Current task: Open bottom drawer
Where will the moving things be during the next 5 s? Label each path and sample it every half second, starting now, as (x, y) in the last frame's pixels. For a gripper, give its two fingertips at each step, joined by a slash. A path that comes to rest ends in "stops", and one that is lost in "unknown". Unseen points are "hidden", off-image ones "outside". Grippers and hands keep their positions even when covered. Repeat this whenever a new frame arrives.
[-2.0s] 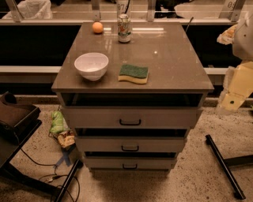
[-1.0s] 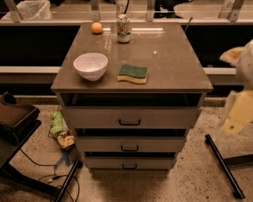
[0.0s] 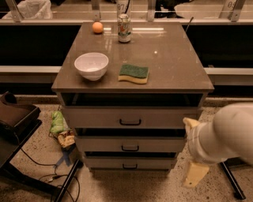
robot gripper with yellow fingers: (184, 120)/(187, 186) (175, 132)/(178, 193) (176, 130)/(177, 189) (169, 134)/(170, 191) (161, 140)/(161, 193) (154, 147)/(152, 196) (149, 153)/(144, 196) (145, 155)/(144, 198) (140, 158)/(139, 199) (134, 161)/(135, 200) (132, 163)/(134, 200)

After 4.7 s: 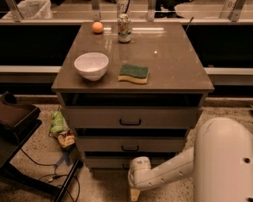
grey drawer with black handle: (130, 161) (130, 161) (130, 161) (130, 161) (130, 161) (130, 161) (130, 162) (130, 164) (130, 166) (130, 168) (130, 169)
robot gripper with yellow fingers: (132, 163)/(134, 200) (132, 163)/(134, 199) (133, 163)/(135, 198) (133, 162)/(134, 197) (130, 162)/(132, 195) (128, 162)/(130, 192) (127, 165)/(128, 183) (127, 169)/(128, 175) (128, 175)/(128, 180) (128, 178)/(129, 183) (129, 181)/(130, 185)

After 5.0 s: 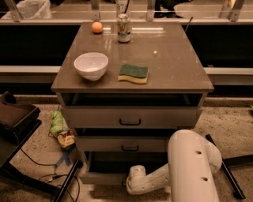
robot gripper with yellow fingers: (129, 181)/(130, 185) (129, 183)/(130, 188) (131, 185)/(131, 190) (133, 186)/(133, 191) (138, 187)/(138, 192) (145, 184)/(145, 189) (149, 174)/(149, 179) (148, 172)/(148, 177) (145, 165)/(145, 169) stops

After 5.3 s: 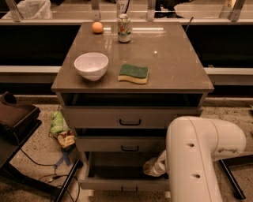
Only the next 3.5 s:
grey drawer with black handle: (129, 172) (129, 175) (129, 177) (129, 180) (129, 183) (129, 186) stops
robot gripper with yellow fingers: (144, 168)/(144, 171) (144, 174)/(144, 178) (144, 180)/(144, 184) (144, 187)/(144, 190) (145, 193)/(145, 195) (147, 199)/(147, 200) (147, 200)/(147, 200) (146, 191)/(145, 200)

